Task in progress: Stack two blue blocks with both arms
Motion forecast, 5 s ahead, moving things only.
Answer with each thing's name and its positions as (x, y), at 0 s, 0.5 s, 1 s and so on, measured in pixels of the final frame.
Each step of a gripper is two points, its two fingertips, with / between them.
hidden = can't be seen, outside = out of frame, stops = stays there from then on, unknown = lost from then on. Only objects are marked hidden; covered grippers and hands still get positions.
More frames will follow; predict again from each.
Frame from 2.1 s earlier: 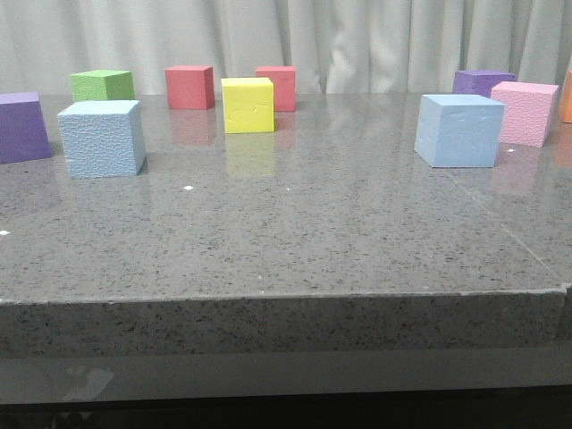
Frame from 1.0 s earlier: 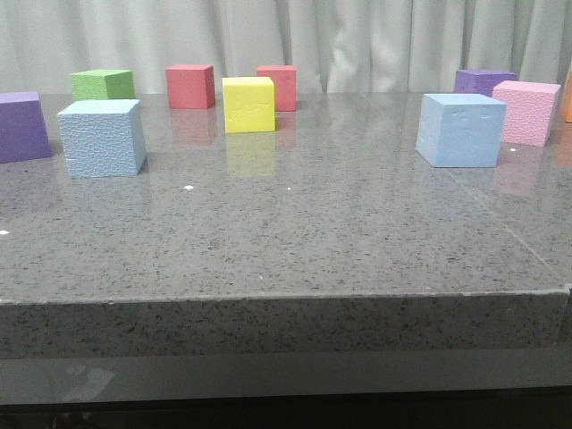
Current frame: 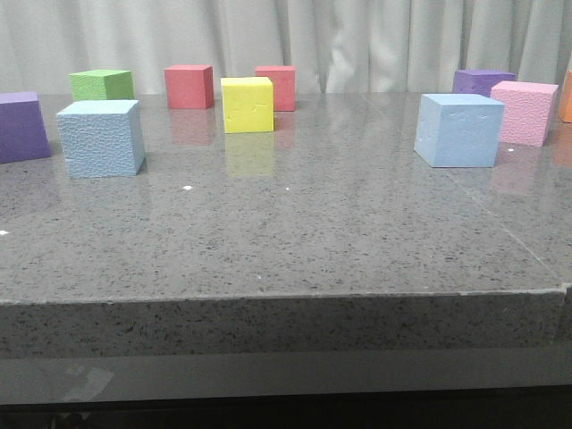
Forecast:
smooth light blue block: (459, 131) (459, 131) (459, 131) (459, 131) (459, 131) (459, 131) (459, 130) (453, 112) (363, 88) (294, 116) (287, 131)
robot's right gripper: outside outside outside outside outside (431, 36)/(502, 39) (410, 94)/(476, 98) (414, 93)/(463, 97) (305, 34)/(359, 43) (247, 101)/(301, 107) (234, 95)/(300, 104)

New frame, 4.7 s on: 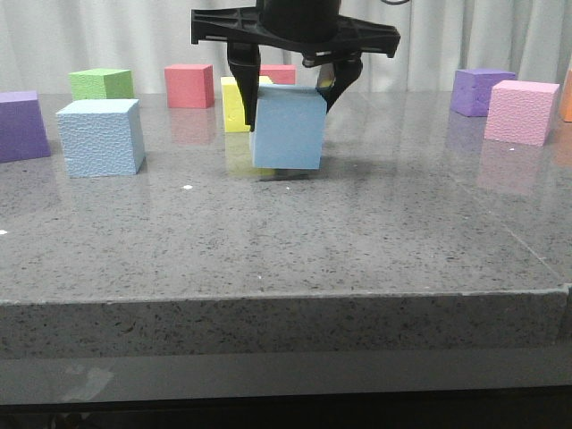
smooth light blue block: (288, 127) (287, 133) (286, 140) stops
textured light blue block: (102, 139) (102, 139) (102, 139) (102, 139) (102, 139) (102, 139) (102, 139) (102, 139) (103, 139) (127, 98) (208, 64)
robot's left gripper: outside outside outside outside outside outside outside (73, 34)/(134, 33) (101, 90)/(153, 89) (117, 62)/(161, 61) outside
robot's right gripper: (241, 96)/(294, 104) (232, 91)/(302, 101) outside outside outside outside outside stops

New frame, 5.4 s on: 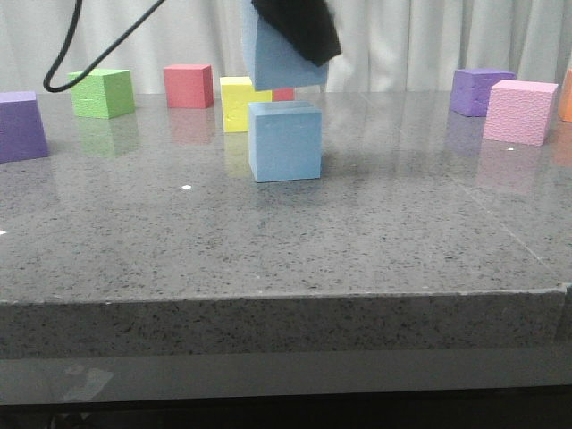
textured light blue block: (285, 43) (283, 59) (283, 69) (284, 73) stops
robot's left gripper: outside outside/(319, 13) (320, 0)/(327, 29) outside outside outside outside outside outside outside outside

